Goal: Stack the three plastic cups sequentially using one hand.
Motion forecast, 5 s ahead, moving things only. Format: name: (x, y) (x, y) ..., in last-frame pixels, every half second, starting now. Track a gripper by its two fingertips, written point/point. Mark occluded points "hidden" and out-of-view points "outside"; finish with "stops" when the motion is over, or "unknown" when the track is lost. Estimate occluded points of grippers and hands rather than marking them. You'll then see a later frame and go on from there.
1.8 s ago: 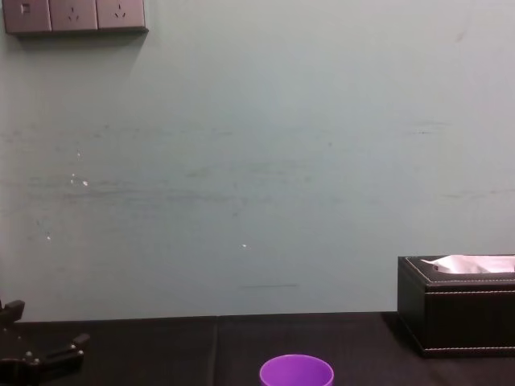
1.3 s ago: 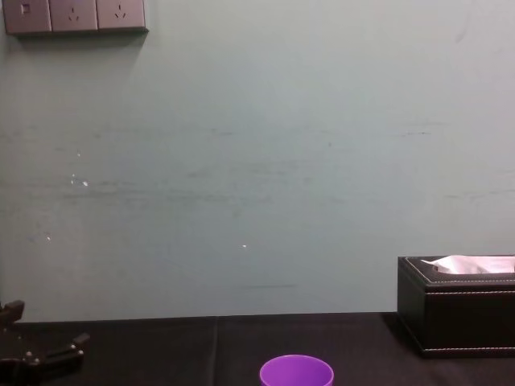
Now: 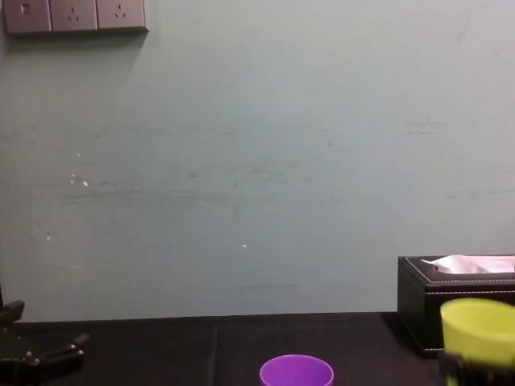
lime green plastic cup: (481, 347) (403, 304) (337, 295) (303, 302) (296, 316) (296, 324) (296, 331) (296, 347) (297, 365) stops
right gripper: (442, 363)/(491, 347) (364, 303)/(410, 292) (299, 294)/(344, 283) (265, 302)/(310, 291) (259, 317)/(303, 304) (259, 327)/(304, 313) (259, 336)/(304, 320) (256, 342)/(306, 323) (254, 336)/(311, 314) (283, 311)/(341, 291) outside

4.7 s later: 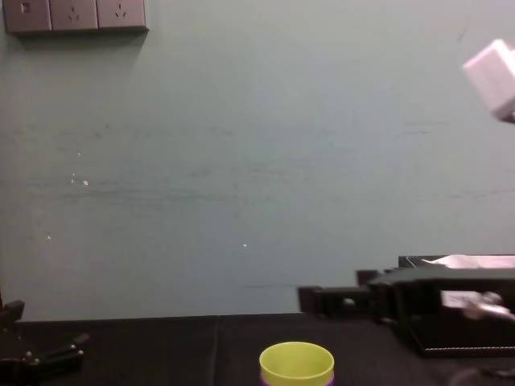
blue plastic cup: hidden hidden hidden hidden hidden hidden hidden hidden hidden (378, 372) (364, 320)
right gripper: (301, 299)/(360, 281) outside outside outside outside outside outside outside outside outside (324, 325)/(375, 309)

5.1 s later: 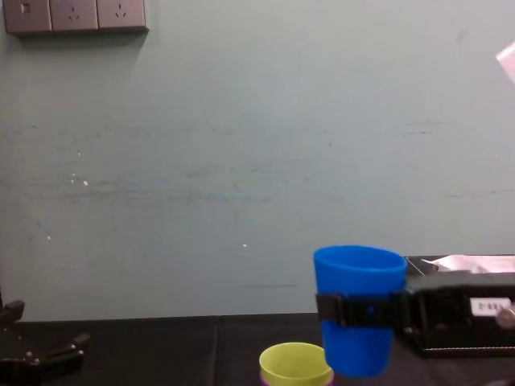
blue plastic cup: (358, 309) (321, 291) (303, 302) (299, 318) (299, 325) (297, 324) (296, 351) (296, 358) stops
right gripper: (319, 306)/(369, 293) (286, 289)/(332, 278) (269, 302)/(313, 289) (264, 318)/(309, 304) (265, 328)/(309, 313) (263, 328)/(307, 313) (258, 329)/(312, 309) (274, 300)/(331, 281) (343, 294)/(408, 279) (398, 348)/(469, 329) (399, 353)/(470, 332)

